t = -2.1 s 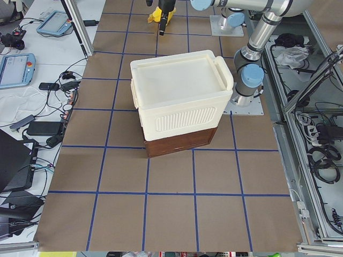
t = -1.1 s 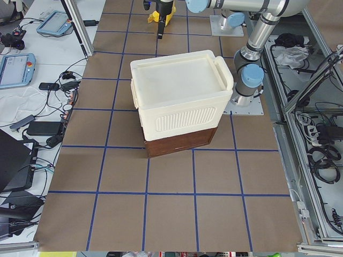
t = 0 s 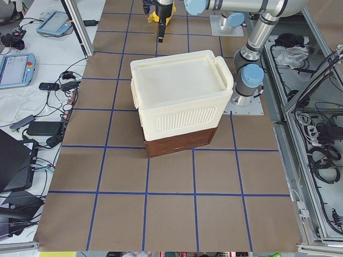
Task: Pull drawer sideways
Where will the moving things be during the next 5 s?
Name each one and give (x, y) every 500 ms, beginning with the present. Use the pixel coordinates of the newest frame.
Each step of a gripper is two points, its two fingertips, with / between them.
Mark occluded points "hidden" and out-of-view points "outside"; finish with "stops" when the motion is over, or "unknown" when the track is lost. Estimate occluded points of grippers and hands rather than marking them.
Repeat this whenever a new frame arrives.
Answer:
black robot gripper: (160, 42)/(161, 39) (161, 56)/(161, 53) (162, 70)/(162, 66) (161, 76)/(161, 72) (161, 80)/(161, 76) (160, 85)/(160, 81) (160, 88)/(160, 84) (161, 90)/(161, 86) stops

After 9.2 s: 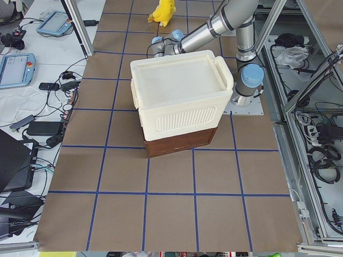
black robot gripper: (161, 90)/(161, 89) (161, 90)/(161, 88) (161, 89)/(161, 88) (161, 89)/(161, 87) (161, 89)/(161, 87) (161, 89)/(161, 88) (161, 89)/(161, 87) (160, 88)/(160, 86) (159, 86)/(159, 85) (159, 84)/(159, 83) (159, 81)/(159, 79)

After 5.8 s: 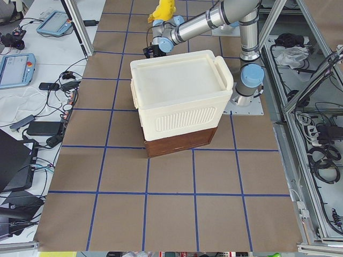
black robot gripper: (159, 75)/(159, 73) (159, 74)/(159, 72) (159, 73)/(159, 71) (160, 73)/(160, 70) (159, 71)/(159, 67) (155, 61)/(155, 57) (155, 52)/(155, 48) (156, 43)/(156, 40) (157, 35)/(157, 32) (158, 37)/(159, 34) (160, 37)/(161, 34)

